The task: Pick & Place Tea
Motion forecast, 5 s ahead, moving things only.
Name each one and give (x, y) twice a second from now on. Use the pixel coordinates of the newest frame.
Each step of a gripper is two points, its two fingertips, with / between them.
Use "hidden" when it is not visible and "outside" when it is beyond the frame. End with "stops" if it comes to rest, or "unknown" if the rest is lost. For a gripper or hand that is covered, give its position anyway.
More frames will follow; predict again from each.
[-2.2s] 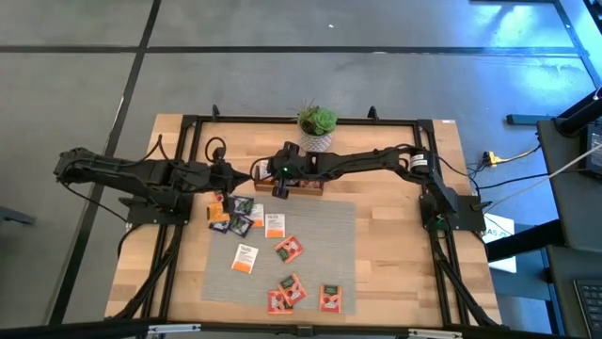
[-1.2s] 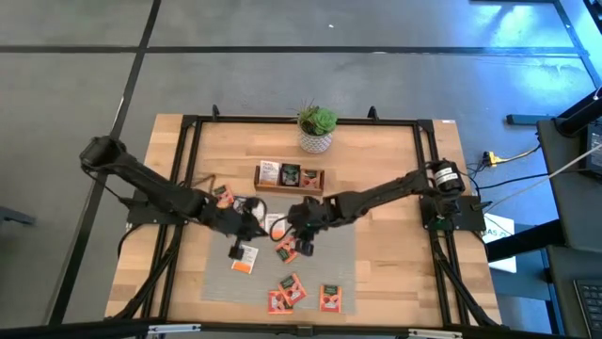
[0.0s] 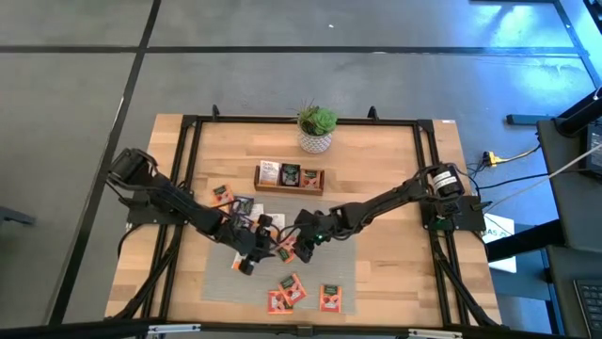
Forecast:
red tea packet: (289, 249) (289, 249) (289, 248) (289, 248) (288, 248) (287, 247) (287, 247) (289, 250) (287, 256) (283, 258) (280, 265)
robot's left gripper: (279, 247)/(276, 256) (279, 248)/(275, 255) (281, 247)/(277, 253) (281, 246)/(278, 252) (281, 246)/(279, 250) (282, 245)/(280, 249) (282, 246)/(282, 246) (280, 246)/(280, 246) (278, 248)/(278, 248) (278, 249)/(278, 249) (273, 260)/(273, 260)
robot's right gripper: (293, 246)/(298, 238) (293, 246)/(299, 239) (295, 247)/(301, 242) (292, 251)/(296, 246) (293, 251)/(298, 246) (293, 252)/(298, 246) (293, 252)/(297, 246) (294, 250)/(298, 244) (302, 235)/(303, 226) (294, 235)/(295, 223) (289, 241)/(287, 228)

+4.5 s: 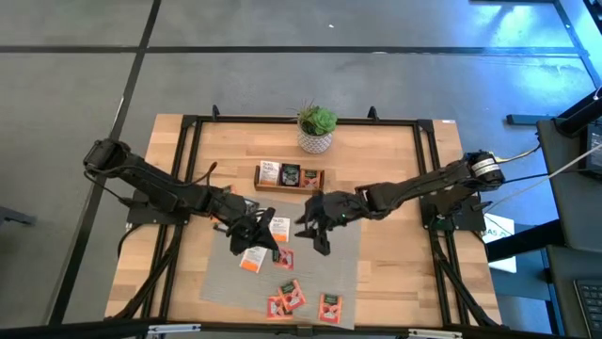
red tea packet: (283, 258) (280, 265) (283, 261) (285, 259) (287, 253) (289, 250) (291, 248) (309, 215) (319, 195) (320, 194) (315, 189)
robot's left gripper: (278, 249)/(278, 249) (273, 260)/(273, 260) (278, 253)/(278, 253) (280, 250)/(280, 250) (283, 243)/(283, 243) (281, 247)/(281, 247) (281, 234)/(280, 235) (276, 193)/(274, 203) (296, 176)/(296, 188) (308, 185)/(308, 196) (309, 182)/(308, 194)
robot's right gripper: (294, 235)/(295, 223) (289, 241)/(287, 228) (285, 249)/(284, 240) (286, 251)/(284, 245) (286, 251)/(285, 247) (285, 249)/(285, 248) (288, 248)/(287, 247) (311, 213)/(311, 212) (321, 192)/(321, 192) (321, 194)/(321, 194) (320, 186)/(320, 186)

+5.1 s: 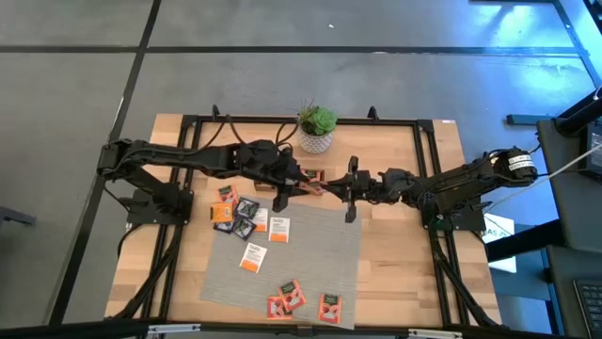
robot's left gripper: (310, 182)/(309, 193) (313, 184)/(313, 186) (308, 177)/(308, 177) (309, 175)/(309, 175) (309, 172)/(309, 172) (307, 171)/(307, 172) (312, 168)/(311, 175) (301, 180)/(300, 189) (281, 215)/(281, 223) (271, 227)/(272, 236) (273, 236)/(273, 244)
robot's right gripper: (320, 186)/(320, 186) (320, 186)/(320, 186) (327, 192)/(328, 184) (333, 191)/(336, 182) (336, 193)/(339, 185) (336, 193)/(339, 185) (336, 194)/(339, 185) (338, 195)/(341, 187) (324, 203)/(325, 194) (288, 213)/(290, 206) (281, 218)/(284, 211)

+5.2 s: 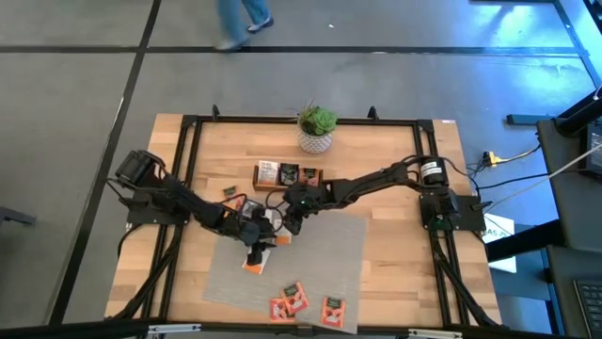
white and orange tea packet: (282, 233) (283, 233) (283, 233) (283, 233) (285, 234) (269, 189) (265, 175) stops
robot's left gripper: (275, 239)/(274, 247) (274, 239)/(274, 247) (275, 239)/(274, 246) (275, 238)/(274, 247) (274, 240)/(273, 248) (263, 220)/(261, 229) (255, 211)/(253, 220) (255, 208)/(254, 218) (255, 209)/(254, 218) (257, 220)/(255, 229) (268, 245)/(265, 253)
robot's right gripper: (282, 219)/(285, 213) (288, 223)/(293, 218) (287, 228)/(291, 223) (288, 225)/(290, 223) (288, 224)/(288, 224) (274, 189)/(274, 189) (269, 167)/(269, 167) (273, 172)/(273, 172) (270, 174)/(271, 170) (274, 191)/(275, 182) (297, 245)/(298, 236)

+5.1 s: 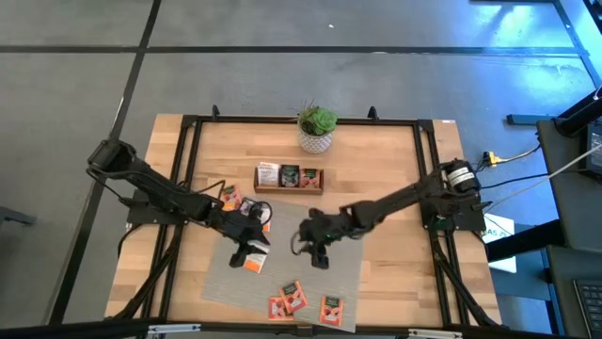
robot's left gripper: (270, 246)/(267, 254) (279, 246)/(276, 254) (281, 277)/(277, 286) (291, 309)/(286, 318) (291, 305)/(288, 314) (289, 297)/(287, 306) (290, 294)/(288, 303) stops
robot's right gripper: (299, 252)/(299, 243) (297, 262)/(296, 253) (297, 268)/(295, 256) (298, 278)/(296, 265) (299, 284)/(297, 271) (298, 284)/(299, 274) (299, 288)/(301, 279) (299, 287)/(301, 281) (299, 284)/(301, 279) stops

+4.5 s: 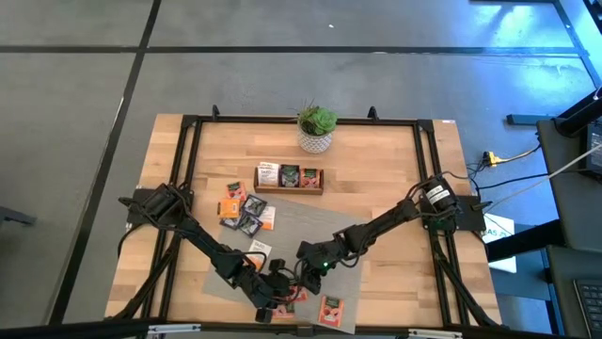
red tea packet: (293, 294) (293, 293) (293, 293) (296, 275) (304, 230) (311, 186) (311, 176) stops
robot's left gripper: (291, 292)/(289, 301) (291, 291)/(289, 300) (291, 291)/(289, 299) (290, 292)/(288, 300) (286, 275)/(283, 284) (273, 246)/(270, 255) (273, 249)/(269, 258) (274, 247)/(270, 255) (274, 245)/(271, 253) (276, 246)/(272, 254) (301, 279)/(296, 287)
robot's right gripper: (298, 285)/(301, 276) (300, 282)/(303, 276) (301, 279)/(302, 277) (299, 278)/(299, 278) (303, 244)/(303, 244) (316, 179)/(316, 179) (318, 173)/(318, 173) (315, 179)/(315, 178) (315, 177)/(316, 174) (306, 191)/(306, 181) (329, 264)/(328, 254)

